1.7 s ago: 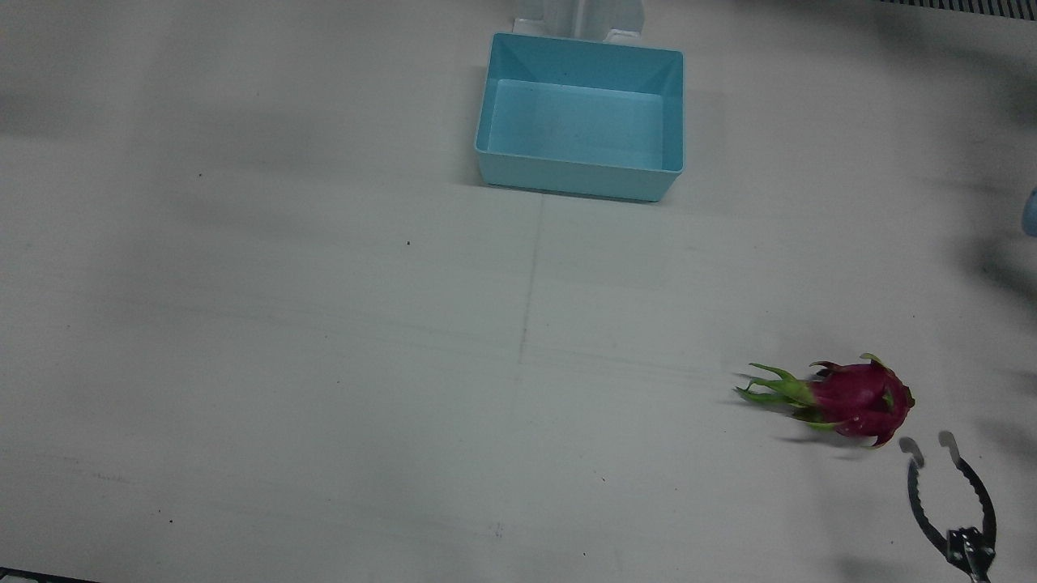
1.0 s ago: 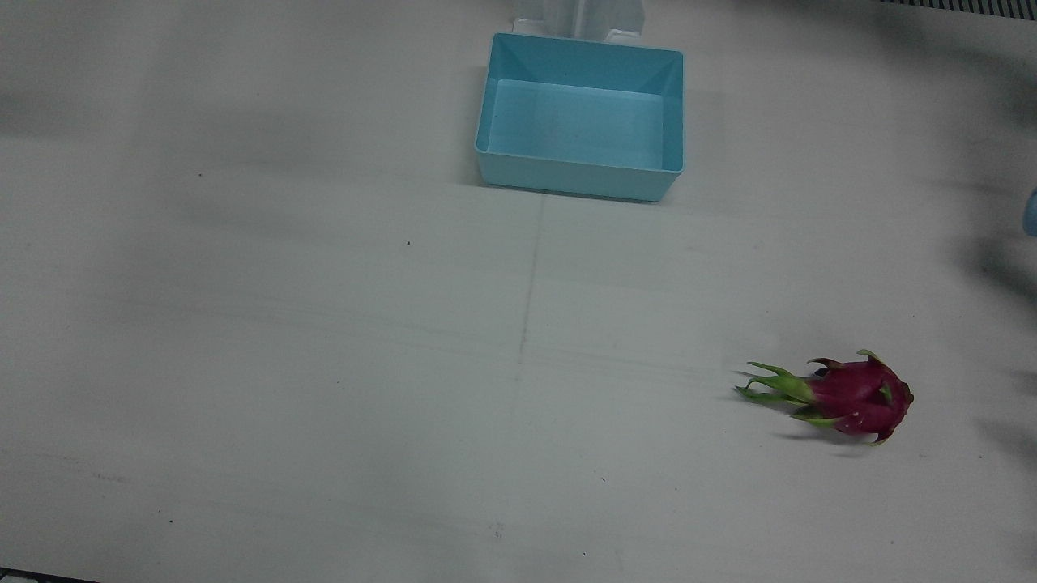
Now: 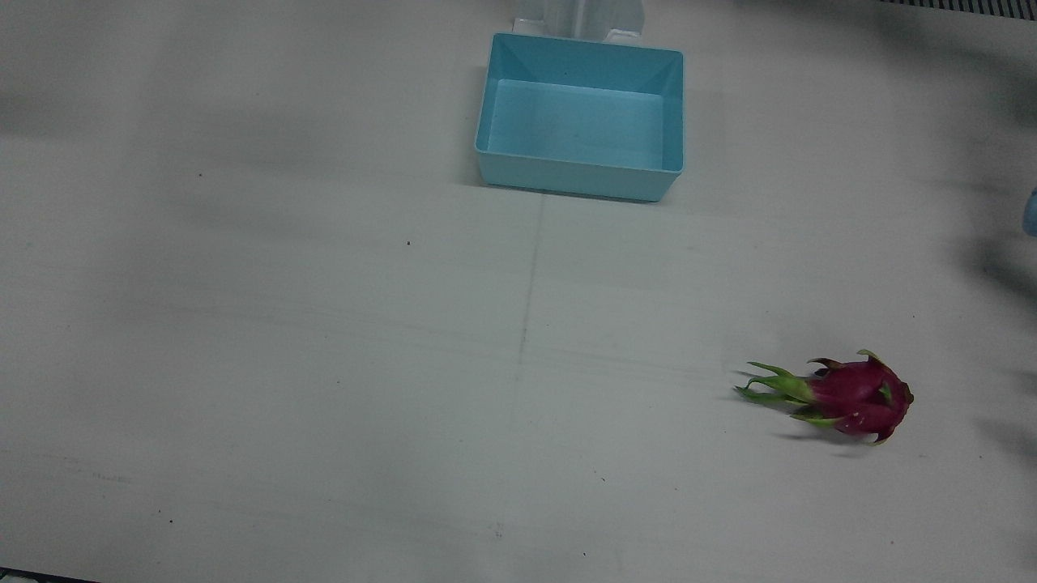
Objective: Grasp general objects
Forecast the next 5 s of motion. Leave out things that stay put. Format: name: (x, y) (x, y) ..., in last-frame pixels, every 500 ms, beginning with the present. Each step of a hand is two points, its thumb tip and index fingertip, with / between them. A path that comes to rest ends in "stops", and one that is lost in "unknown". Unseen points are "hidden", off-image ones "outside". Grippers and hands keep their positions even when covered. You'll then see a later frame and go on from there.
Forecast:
white five-fingered robot hand: outside outside outside outside outside (998, 345)/(1035, 445) (963, 310)/(991, 412) (912, 277)/(937, 393) (851, 273)/(894, 426) (836, 288)/(887, 451) (843, 312)/(897, 473)

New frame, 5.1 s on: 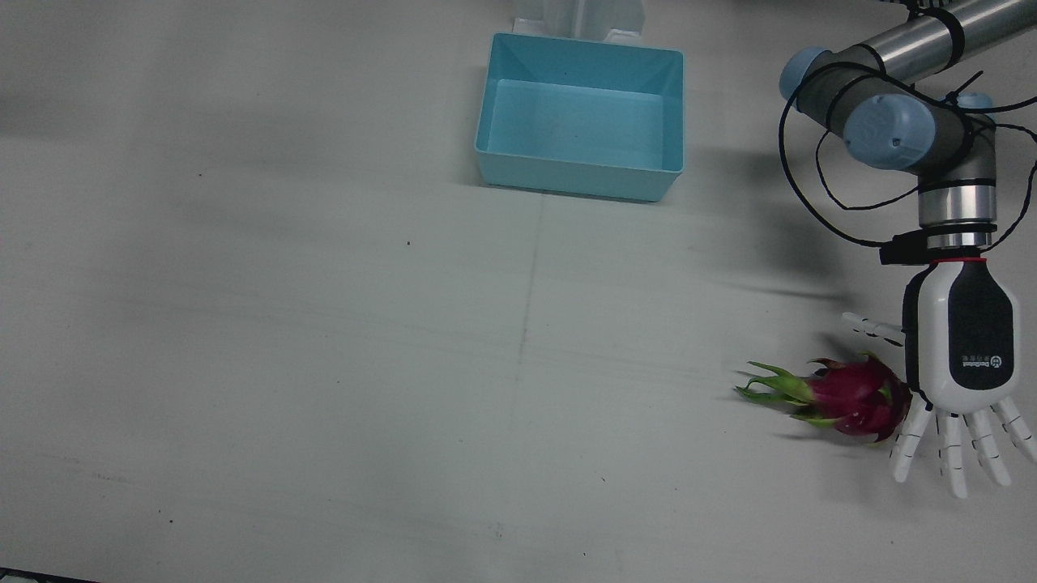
pink dragon fruit: (843, 397) (843, 397) (843, 397) (843, 397) (845, 398) (847, 398) (847, 398) (846, 398) (843, 386) (840, 372) (773, 285)
white five-fingered robot hand: (844, 317)/(899, 478) (836, 321)/(889, 481) (828, 325)/(878, 485) (821, 329)/(869, 488) (818, 334)/(872, 491) (815, 338)/(875, 494) (816, 339)/(864, 468) (817, 340)/(854, 443) (812, 327)/(854, 429) (806, 312)/(855, 417) (762, 234)/(773, 331)

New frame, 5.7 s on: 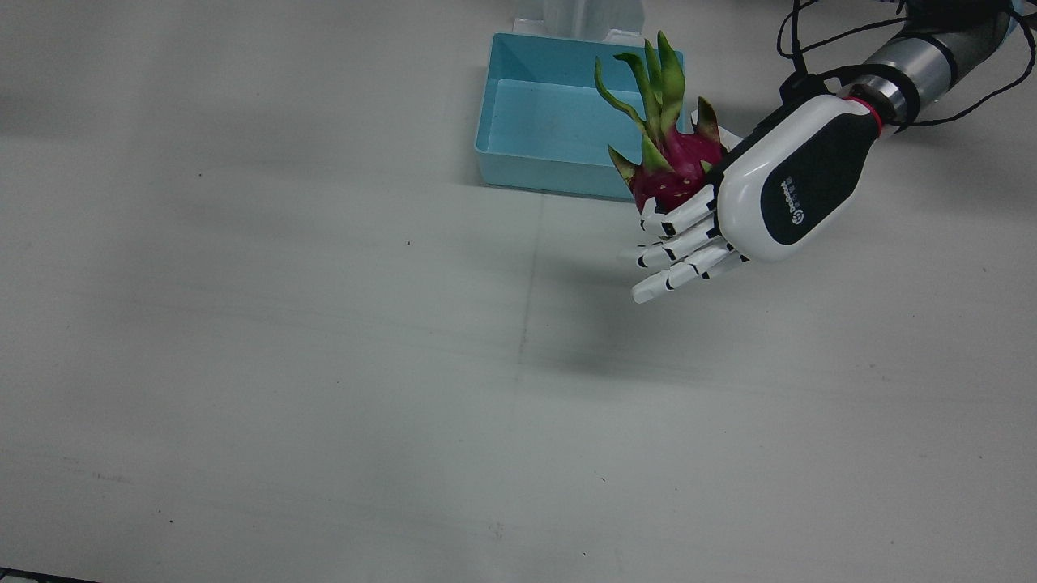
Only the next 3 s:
pink dragon fruit: (672, 155) (600, 93) (534, 34) (527, 18) (529, 20) (531, 25) (533, 29)
white five-fingered robot hand: (697, 118)/(650, 204) (633, 60)/(562, 139) (574, 6)/(482, 78) (565, 1)/(474, 60) (566, 0)/(474, 56) stops

